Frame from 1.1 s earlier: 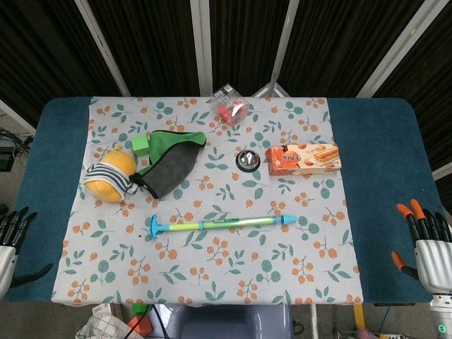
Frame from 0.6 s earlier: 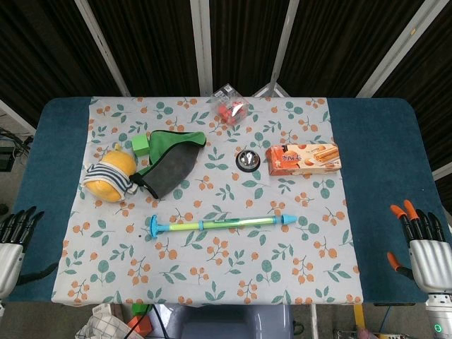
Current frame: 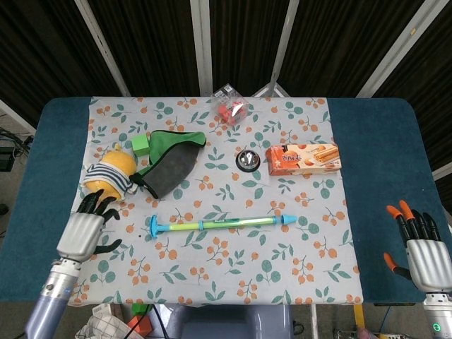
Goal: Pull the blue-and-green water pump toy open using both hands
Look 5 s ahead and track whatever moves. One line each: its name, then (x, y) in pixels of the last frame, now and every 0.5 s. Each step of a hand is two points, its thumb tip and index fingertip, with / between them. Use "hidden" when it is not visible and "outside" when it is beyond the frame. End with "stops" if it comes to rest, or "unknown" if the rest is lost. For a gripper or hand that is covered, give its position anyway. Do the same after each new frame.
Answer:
left robot hand: (121, 241)/(118, 218) (165, 236)/(164, 218) (168, 234)/(167, 219) (170, 233)/(169, 220) (172, 232)/(171, 221) (174, 233)/(174, 222) (174, 232)/(175, 221) (172, 232)/(173, 220) stops
right robot hand: (386, 254)/(388, 207) (384, 254)/(387, 207) (384, 254)/(387, 207) (385, 254)/(388, 207) (384, 255)/(387, 207) (374, 254)/(376, 207) (339, 247)/(334, 204) (313, 243)/(309, 207) (293, 244)/(290, 213) (286, 244)/(284, 219) (284, 244)/(282, 227)

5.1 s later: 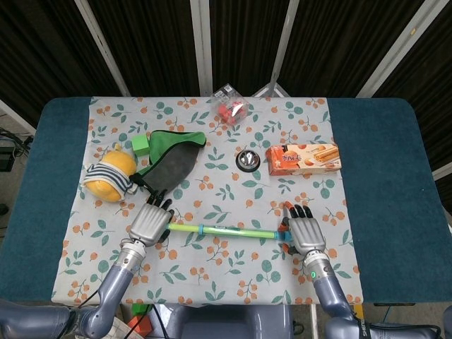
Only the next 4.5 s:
blue-and-green water pump toy: (222, 231) (223, 231) (229, 231) (235, 230) (240, 230) (243, 228) (246, 226) (249, 224) (253, 228) (254, 229)
left robot hand: (169, 230)/(170, 219) (169, 230)/(170, 219) (171, 233)/(172, 222) (169, 236)/(170, 225) (164, 238)/(164, 227) (157, 237)/(158, 225) (154, 235)/(155, 224) (153, 234)/(154, 223) (151, 245)/(163, 209) (126, 249)/(130, 201)
right robot hand: (284, 244)/(281, 228) (286, 244)/(283, 230) (294, 240)/(291, 226) (308, 236)/(305, 223) (321, 233)/(318, 220) (333, 230)/(330, 217) (342, 229)/(339, 215) (351, 227)/(348, 214) (352, 232)/(350, 196) (363, 241)/(360, 197)

